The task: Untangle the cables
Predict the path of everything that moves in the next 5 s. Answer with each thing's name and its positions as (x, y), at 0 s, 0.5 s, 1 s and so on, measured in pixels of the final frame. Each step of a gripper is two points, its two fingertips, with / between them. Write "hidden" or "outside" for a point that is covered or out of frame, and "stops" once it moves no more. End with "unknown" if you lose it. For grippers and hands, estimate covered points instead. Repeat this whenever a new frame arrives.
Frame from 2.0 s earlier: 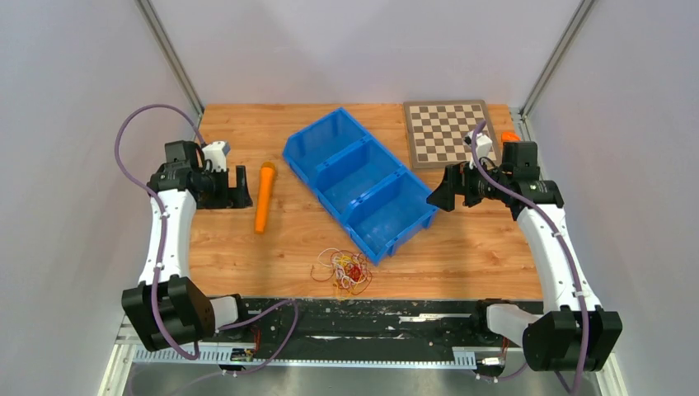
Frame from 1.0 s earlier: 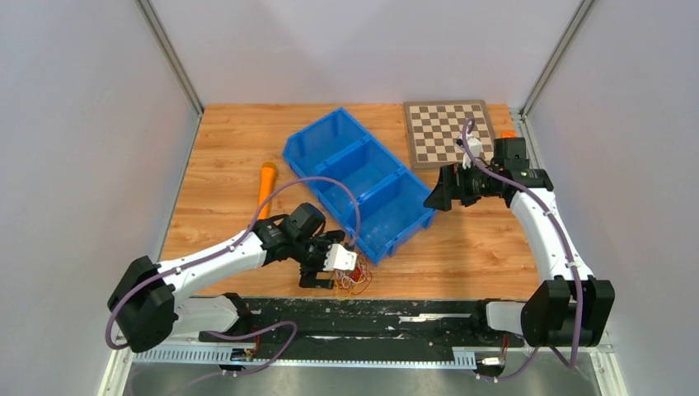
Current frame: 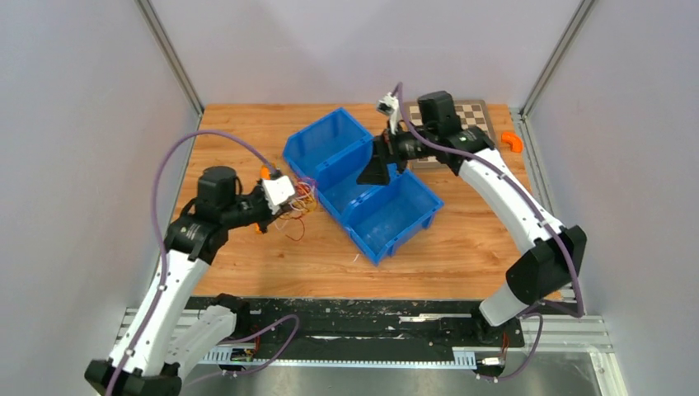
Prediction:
red cable: (299, 205) (283, 195) (270, 190) (254, 198) (274, 202) (289, 205) (295, 205) (302, 177) (321, 155) (352, 151) (335, 183)
yellow cable: (299, 200) (278, 191) (268, 195) (255, 204) (270, 210) (285, 215) (291, 212) (270, 185) (228, 171) (222, 185) (265, 225)
white cable: (295, 206) (276, 210) (262, 202) (245, 216) (270, 216) (285, 217) (288, 222) (278, 192) (249, 173) (218, 197) (263, 233)
robot's left gripper: (294, 205)/(294, 205) (279, 200)/(279, 200) (265, 198)/(265, 198) (230, 217)/(230, 217) (265, 214)/(266, 216) (249, 192)/(267, 216) (285, 213)/(289, 221) (253, 192)/(253, 192) (215, 173)/(215, 173) (201, 188)/(201, 188) (246, 215)/(257, 220)
robot's right gripper: (357, 181)/(369, 165) (282, 201)/(289, 184) (280, 191)/(281, 190) (320, 153)/(322, 150) (275, 211)/(281, 197) (295, 207)/(295, 206) (295, 212)/(294, 209) (336, 180)/(336, 179) (372, 155)/(372, 154) (414, 127)/(415, 126) (357, 156)/(357, 155)

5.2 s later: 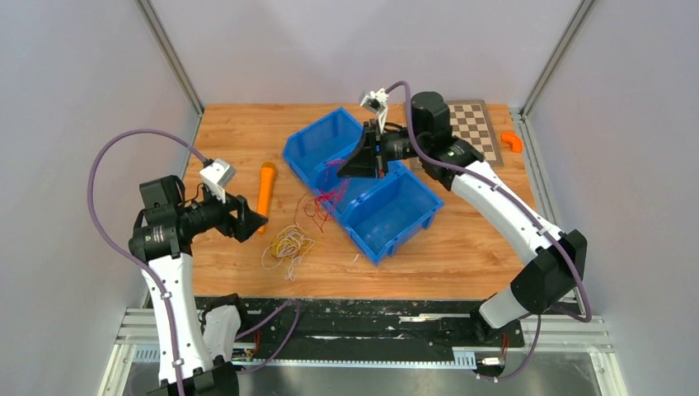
red cable: (325, 200) (311, 207) (302, 211) (300, 210) (293, 207) (268, 194) (244, 177) (233, 162) (246, 167) (268, 187) (273, 188)
robot's left gripper: (247, 203)/(268, 218) (286, 195)/(299, 218) (302, 197)/(302, 197) (274, 162)/(274, 162) (247, 125)/(247, 125) (230, 98)/(230, 98) (170, 60)/(170, 60) (158, 40)/(158, 40) (194, 58)/(194, 58) (245, 82)/(245, 82) (229, 71)/(229, 71)
robot's right gripper: (337, 174)/(337, 173) (316, 190)/(316, 189) (312, 189)/(313, 187) (314, 218)/(314, 218) (307, 227)/(308, 226) (304, 232)/(305, 228) (320, 252)/(323, 247) (323, 256)/(329, 240) (298, 189)/(303, 158) (277, 205)/(277, 170) (276, 223)/(276, 221)

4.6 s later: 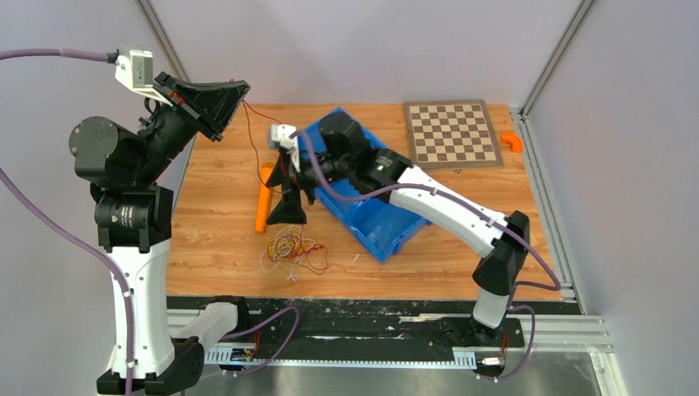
red cable: (273, 191) (273, 187) (290, 192) (296, 196) (299, 177) (326, 138) (393, 102) (396, 149) (399, 196) (400, 214) (400, 218)
robot's left gripper: (245, 81)/(245, 81) (222, 72)/(222, 72) (237, 149)/(267, 154) (276, 182)/(296, 205) (293, 222)/(293, 222) (265, 234)/(265, 234) (257, 248)/(257, 248) (260, 233)/(260, 233) stops
robot's right gripper: (268, 219)/(268, 185) (279, 225)/(279, 224) (280, 182)/(281, 181) (281, 171)/(281, 170) (293, 136)/(293, 135) (342, 91)/(342, 90) (381, 74)/(381, 73) (387, 144)/(387, 143) (390, 184)/(391, 184) (383, 208)/(384, 207) (388, 209)/(402, 205)

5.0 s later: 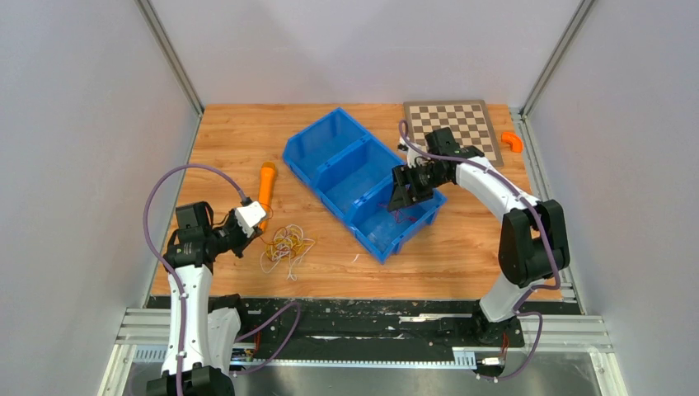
robot's left gripper: (262, 231)/(262, 231) (264, 227)/(264, 227) (265, 224)/(265, 224) (266, 224)/(266, 224) (258, 211)/(273, 233) (316, 192)/(323, 228) (384, 222)/(379, 241) (398, 222)/(395, 230) (402, 206)/(402, 206) (397, 200)/(397, 200) (397, 208)/(397, 208)
robot's right gripper: (388, 209)/(401, 206) (390, 193)/(411, 182) (384, 216)/(389, 204) (389, 246)/(395, 246) (385, 235)/(391, 238) (387, 230)/(385, 240) (390, 239)/(388, 250) (390, 239)/(388, 250) (391, 244)/(390, 255) (402, 221)/(398, 227) (415, 209)/(412, 216)

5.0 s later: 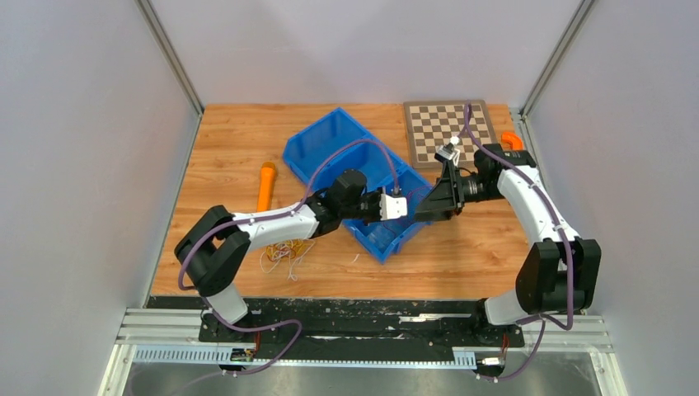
yellow cable: (286, 246) (286, 246) (286, 246) (286, 246) (286, 246) (286, 246) (287, 246) (289, 246) (291, 246) (291, 236) (287, 229)
white cable: (287, 251) (287, 251) (287, 251) (287, 251) (287, 251) (287, 251) (287, 251) (287, 251) (287, 251) (291, 242) (290, 236)
robot's left gripper: (395, 209)/(395, 209) (403, 184)/(403, 184) (394, 212)/(394, 212) (377, 193)/(390, 214) (259, 199)/(278, 216) (235, 229)/(252, 240) (259, 222)/(270, 237) (271, 237)/(280, 251) (272, 234)/(282, 247) (267, 219)/(283, 238) (259, 191)/(282, 215)
robot's right gripper: (415, 210)/(412, 218) (400, 230)/(395, 240) (421, 193)/(414, 200) (426, 179)/(425, 184) (378, 205)/(386, 194) (335, 231)/(345, 215) (318, 233)/(324, 221) (300, 243)/(306, 236) (296, 235)/(298, 233) (287, 222)/(287, 222) (275, 211)/(275, 211)

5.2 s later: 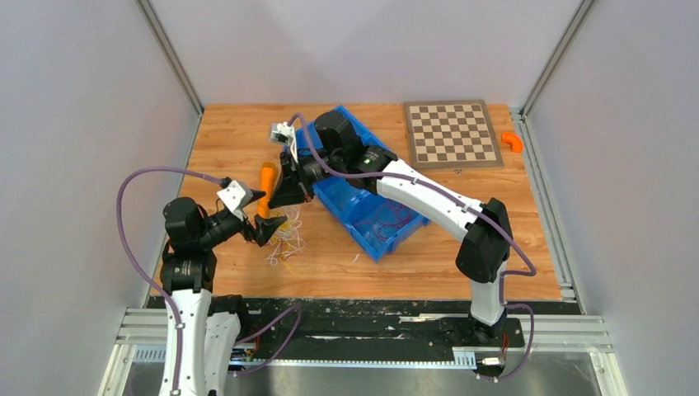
yellow cable: (285, 231) (274, 185) (275, 185) (280, 243) (280, 232) (278, 230) (281, 226) (284, 222) (317, 184) (302, 244) (302, 243)
white cable: (286, 237) (275, 246) (268, 251) (265, 251) (264, 244) (265, 245) (262, 248) (259, 251) (255, 249) (252, 247) (266, 245)
robot's left gripper: (266, 193)/(285, 215) (266, 219)/(268, 221) (258, 231)/(259, 232) (254, 251)/(254, 252) (261, 223)/(261, 223) (265, 222)/(265, 222) (264, 220)/(264, 220) (260, 227)/(262, 229) (253, 226)/(257, 229) (248, 245)/(248, 245) (244, 222)/(265, 240)
robot's right gripper: (270, 205)/(270, 204) (266, 147)/(266, 146) (304, 86)/(305, 85) (359, 29)/(359, 27) (308, 191)/(311, 175) (271, 234)/(273, 219) (264, 224)/(264, 224) (264, 195)/(264, 194) (286, 138)/(286, 138) (326, 97)/(325, 93) (320, 197)/(328, 178)

